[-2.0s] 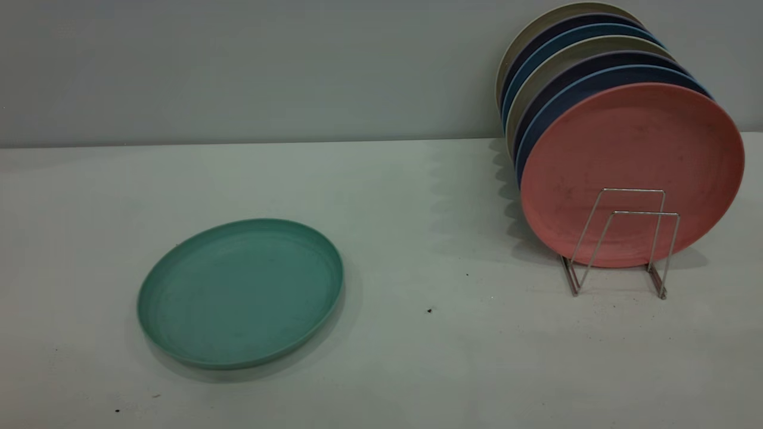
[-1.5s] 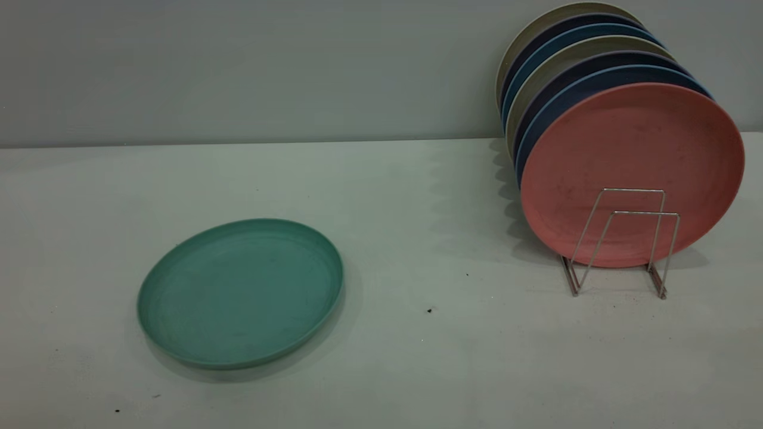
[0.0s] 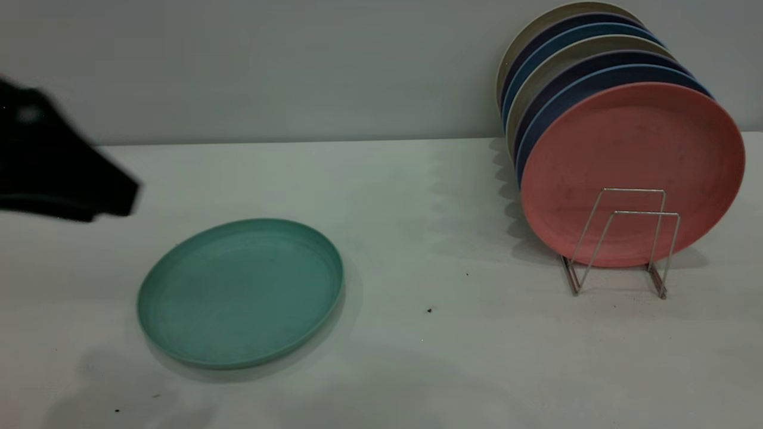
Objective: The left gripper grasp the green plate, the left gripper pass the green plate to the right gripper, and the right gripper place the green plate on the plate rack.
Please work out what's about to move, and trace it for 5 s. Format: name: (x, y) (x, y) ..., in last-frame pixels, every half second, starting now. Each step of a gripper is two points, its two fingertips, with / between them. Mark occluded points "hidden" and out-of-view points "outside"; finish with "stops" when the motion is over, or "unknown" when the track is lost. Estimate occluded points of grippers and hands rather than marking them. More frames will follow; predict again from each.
green plate: (241, 293) (241, 293) (241, 293) (240, 289) (235, 270) (227, 263) (239, 242) (275, 212) (351, 232) (399, 249) (400, 242)
robot's left gripper: (93, 198)/(127, 190) (83, 227)/(107, 205) (108, 326)/(130, 299) (140, 329)/(153, 307) (155, 315)/(158, 309) (139, 314)/(140, 313) (161, 234)/(162, 233) (174, 219)/(174, 218) (256, 234)/(256, 233) (300, 241)/(301, 240) (310, 239)/(311, 238)
robot's right gripper: outside outside outside outside outside outside (654, 172)/(682, 178) (564, 178)/(586, 186) (502, 212)/(522, 220) (512, 228)/(533, 236) (497, 263)/(507, 269)

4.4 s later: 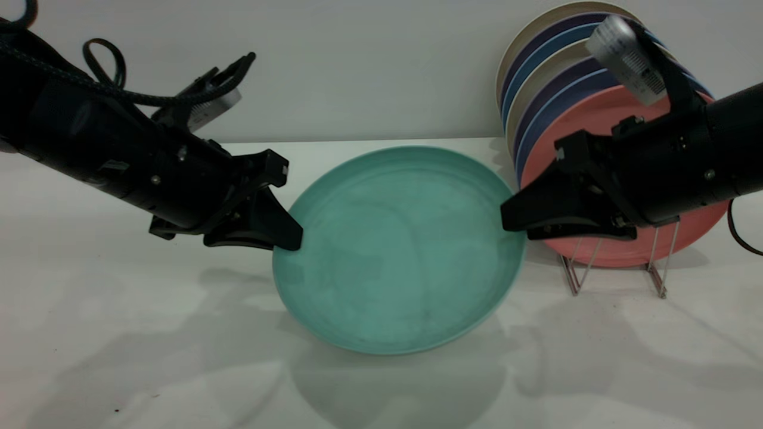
green plate: (399, 250) (400, 243) (400, 236) (451, 214) (564, 172) (639, 109) (673, 91) (672, 118) (662, 151) (651, 185) (647, 197)
robot's left gripper: (297, 240)/(298, 240) (309, 238)/(310, 238) (318, 236)/(325, 233) (244, 209)/(253, 156) (65, 250)/(94, 223) (38, 244)/(76, 222) stops
robot's right gripper: (507, 217)/(527, 226) (501, 265)/(515, 272) (501, 259)/(504, 261) (522, 220)/(524, 222) (635, 161)/(638, 160) (751, 27)/(753, 23) (748, 16)/(750, 12) (745, 32)/(746, 28) (732, 69)/(735, 56) (680, 91)/(688, 71) (654, 82)/(673, 78)

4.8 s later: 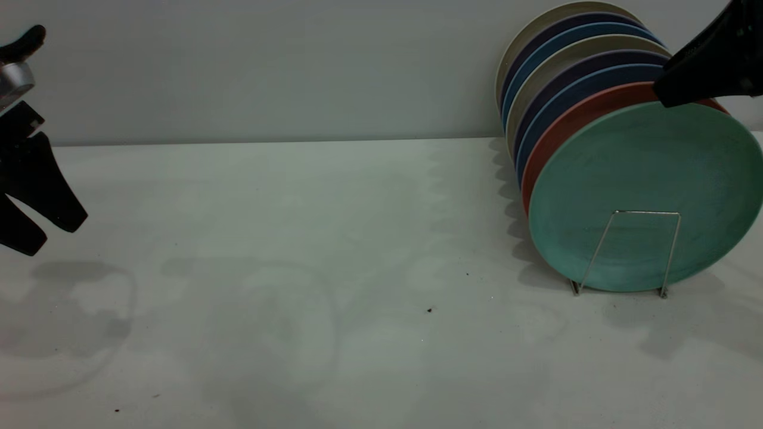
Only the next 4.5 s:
robot's left gripper: (37, 242)/(76, 220) outside/(18, 226) outside outside outside outside outside outside outside outside
robot's right gripper: (662, 93)/(671, 77) (674, 116)/(700, 130) outside outside outside outside outside outside outside outside

